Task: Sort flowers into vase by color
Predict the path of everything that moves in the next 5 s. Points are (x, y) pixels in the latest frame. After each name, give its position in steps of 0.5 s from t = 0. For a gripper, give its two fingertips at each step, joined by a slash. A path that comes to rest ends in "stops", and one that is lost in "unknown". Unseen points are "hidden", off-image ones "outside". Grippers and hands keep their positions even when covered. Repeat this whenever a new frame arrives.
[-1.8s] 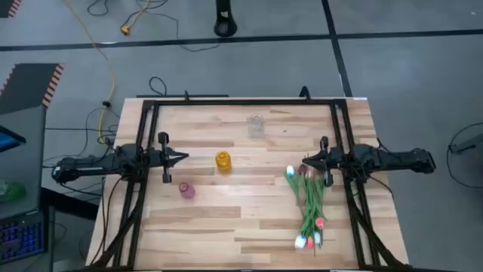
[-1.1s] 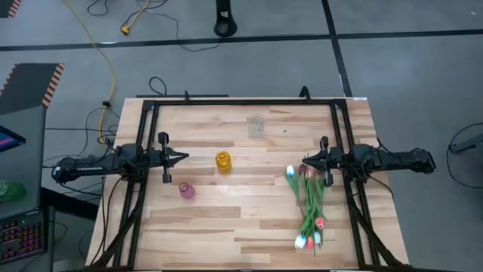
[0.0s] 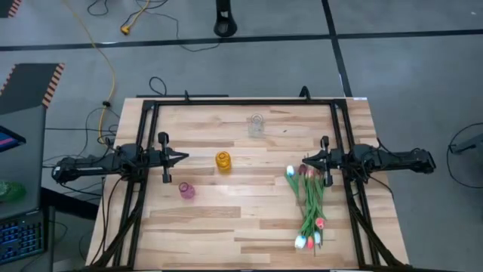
robot's right gripper: (302, 162)/(302, 160) (305, 151)/(305, 149) (307, 149)/(307, 139) (299, 143)/(303, 134) (300, 154)/(307, 149) (303, 162)/(313, 158) (303, 164)/(314, 160) (304, 165)/(315, 161) (306, 165)/(311, 163) (308, 164)/(309, 164) (298, 156)/(298, 155)

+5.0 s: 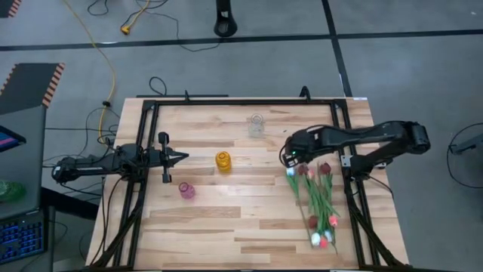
dark red tulip: (309, 192) (295, 172) (281, 157) (273, 163) (269, 167) (265, 169) stops
robot's left gripper: (189, 156)/(189, 156) (188, 154)/(188, 154) (180, 144)/(181, 148) (190, 141)/(192, 147) (222, 142)/(223, 147) (245, 156)/(244, 160) (260, 163)/(258, 166) (263, 164)/(262, 167) stops
robot's right gripper: (298, 156)/(298, 155) (285, 136)/(285, 136) (273, 117)/(273, 117) (267, 121)/(267, 121) (258, 129)/(259, 129) (254, 134)/(254, 134) stops

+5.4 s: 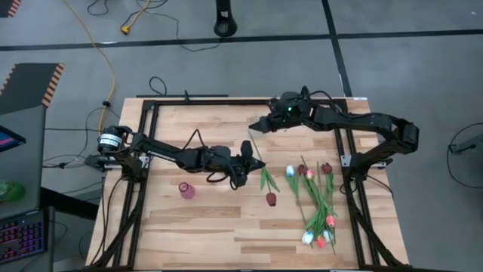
dark red tulip: (264, 174) (263, 146) (261, 120) (262, 104) (265, 98) (263, 103) (260, 111) (262, 119) stops
robot's left gripper: (265, 165)/(265, 165) (266, 151)/(266, 151) (261, 115)/(261, 115) (267, 109)/(267, 109) (266, 107)/(266, 107) (262, 103)/(263, 105) (253, 108)/(256, 117) (239, 115)/(241, 124) (235, 122)/(236, 131) (231, 122)/(231, 131) (231, 122)/(231, 131)
robot's right gripper: (249, 125)/(252, 125) (264, 104)/(266, 101) (270, 109)/(271, 105) (265, 119)/(266, 114) (265, 123)/(265, 117) (268, 121)/(268, 115) (278, 127)/(278, 121) (284, 154)/(285, 148) (287, 177)/(291, 172) (293, 191)/(298, 187) (296, 198)/(302, 193)

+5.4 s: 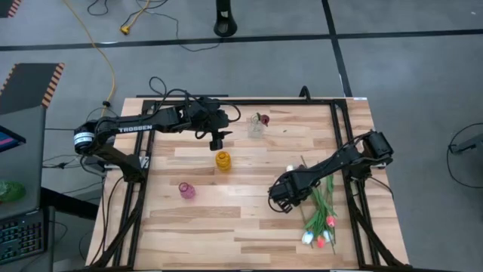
white tulip: (295, 190) (278, 179) (261, 168) (244, 158) (238, 150) (236, 149) (236, 149) (237, 149) (235, 148) (223, 142) (203, 134)
robot's left gripper: (231, 122)/(232, 131) (228, 121)/(229, 131) (218, 129)/(218, 139) (221, 145)/(219, 156) (232, 147)/(232, 158) (242, 147)/(242, 158) (246, 150)/(245, 156) (246, 151)/(245, 154) (246, 153)/(245, 153) (229, 146)/(229, 147) (210, 136)/(210, 137)
robot's right gripper: (299, 200)/(302, 197) (297, 197)/(297, 196) (270, 182)/(271, 182) (245, 165)/(245, 164) (239, 157)/(239, 156) (238, 157)/(238, 156) (238, 157)/(238, 156) (239, 158)/(239, 157) (239, 160)/(240, 155) (243, 166)/(245, 155) (245, 166)/(247, 156)

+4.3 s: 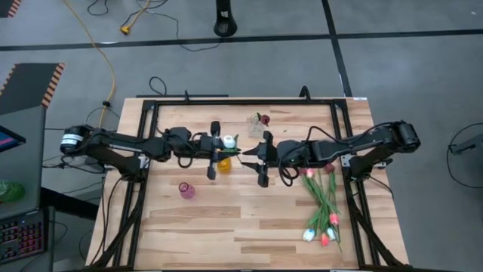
white tulip: (232, 146) (211, 137) (204, 134) (214, 138) (211, 142) (208, 144) stops
robot's left gripper: (239, 151)/(239, 151) (213, 137)/(213, 137) (214, 138)/(214, 139) (221, 142)/(221, 143) (221, 136)/(222, 142) (216, 138)/(217, 148) (204, 137)/(205, 147) (190, 140)/(191, 150) (192, 145)/(194, 154) stops
robot's right gripper: (241, 164)/(243, 154) (245, 166)/(247, 156) (246, 166)/(247, 157) (246, 167)/(247, 157) (246, 166)/(248, 157) (262, 169)/(265, 161) (275, 171)/(279, 164) (293, 176)/(299, 170) (307, 187)/(313, 181) (314, 187)/(320, 182) (313, 188)/(319, 183)

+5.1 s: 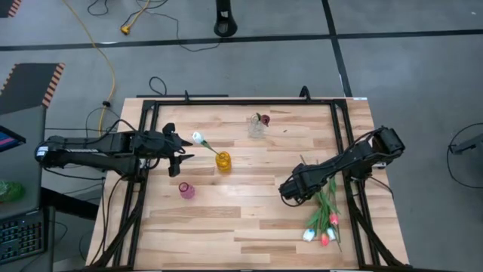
white tulip: (206, 144) (206, 144) (206, 144) (206, 144) (206, 144) (206, 144) (206, 144) (208, 145) (213, 148) (214, 150) (213, 152)
pink tulip: (320, 192) (320, 192) (320, 192) (317, 192) (307, 186) (284, 176) (260, 169) (250, 160) (248, 156) (244, 159) (237, 165)
robot's left gripper: (192, 145)/(194, 154) (192, 145)/(194, 154) (192, 145)/(194, 154) (192, 145)/(194, 154) (195, 146)/(196, 156) (197, 152)/(197, 162) (199, 158)/(198, 168) (213, 161)/(212, 172) (228, 161)/(227, 172) (227, 160)/(228, 171) (221, 173)/(221, 185)
robot's right gripper: (313, 188)/(318, 183) (315, 187)/(320, 183) (316, 186)/(317, 185) (315, 186)/(315, 185) (301, 174)/(301, 173) (277, 166)/(277, 166) (255, 163)/(255, 162) (250, 156)/(250, 155) (250, 154)/(250, 153) (248, 157)/(248, 156) (233, 167)/(233, 166)

